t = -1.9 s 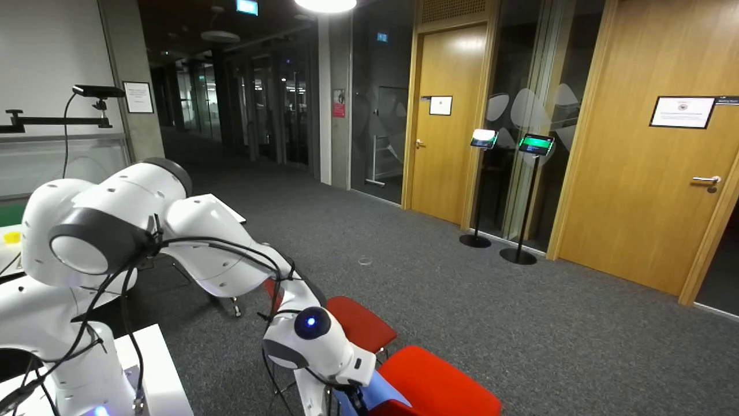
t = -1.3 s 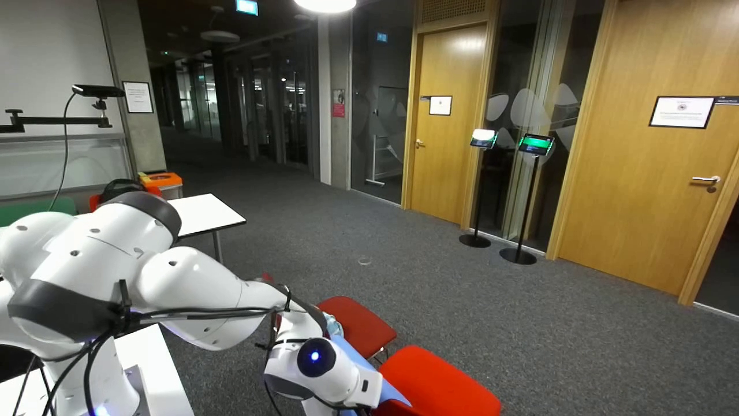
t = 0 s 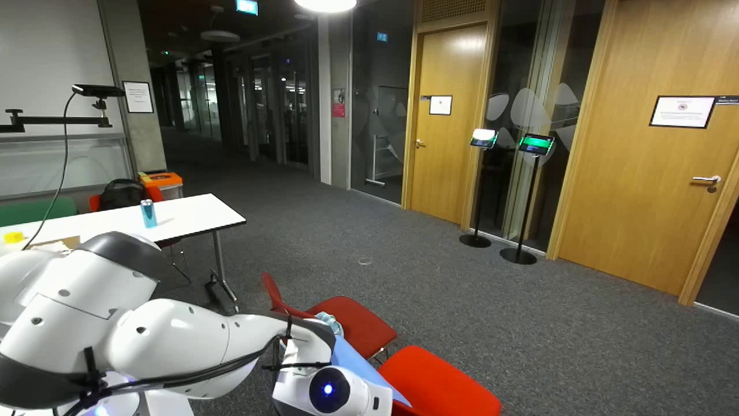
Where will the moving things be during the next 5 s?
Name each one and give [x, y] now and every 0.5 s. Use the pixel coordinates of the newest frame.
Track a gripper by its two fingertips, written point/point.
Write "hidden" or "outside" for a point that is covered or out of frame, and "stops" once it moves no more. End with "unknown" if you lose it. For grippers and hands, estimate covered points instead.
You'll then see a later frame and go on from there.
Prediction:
gripper: outside/[360, 393] outside/[359, 405] outside/[357, 399] outside/[351, 393] [372, 414]/[351, 385] [374, 409]/[353, 381] [373, 409]/[353, 382] [370, 413]/[350, 385] outside/[349, 387] stops

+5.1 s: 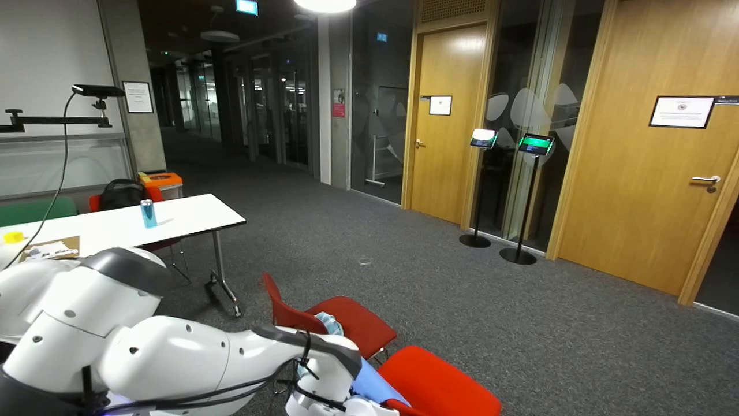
gripper: outside/[355, 398] [361, 406]/[360, 405] [361, 405]/[361, 405] [367, 414]/[367, 413] outside outside outside [366, 413]/[366, 412] [363, 405]/[362, 405] [365, 400]/[365, 400] [365, 392]/[365, 392]

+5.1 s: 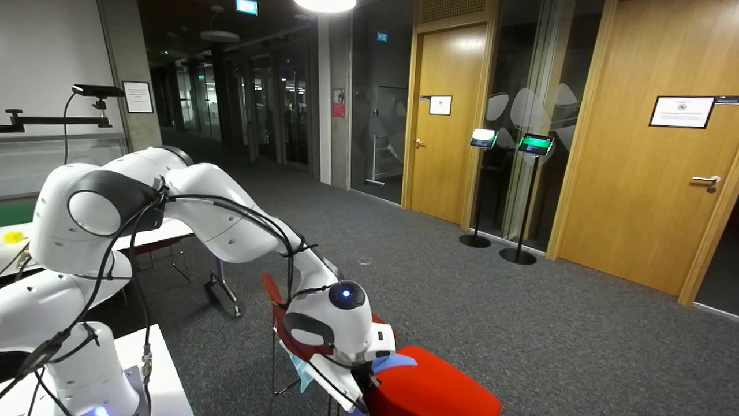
gripper: [363, 391]/[363, 390] [363, 389]/[362, 389] [362, 393]/[362, 393] [370, 391]/[370, 390] [379, 386]/[379, 386] [376, 379]/[376, 379] [376, 375]/[376, 375] [379, 372]/[379, 372] [380, 372]/[379, 371] [381, 374]/[381, 374] [389, 370]/[388, 370]

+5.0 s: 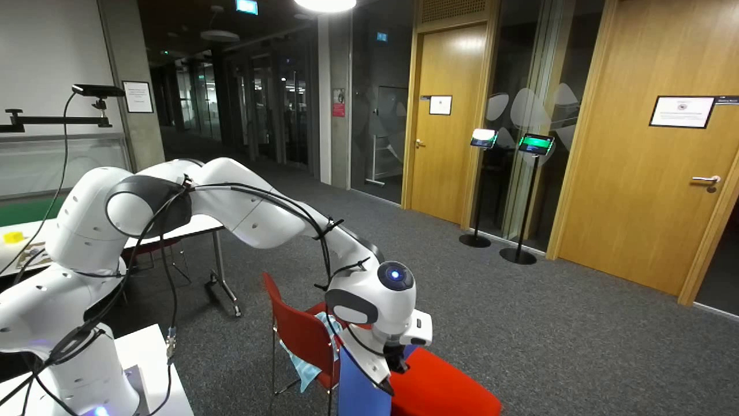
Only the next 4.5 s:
gripper: [389, 370]/[388, 370] [393, 364]/[392, 362] [400, 375]/[385, 358] [404, 381]/[382, 355] [408, 409]/[392, 378] outside/[366, 393] [365, 381]/[351, 355] [353, 380]/[339, 351] [341, 391]/[329, 360] [341, 390]/[329, 359]

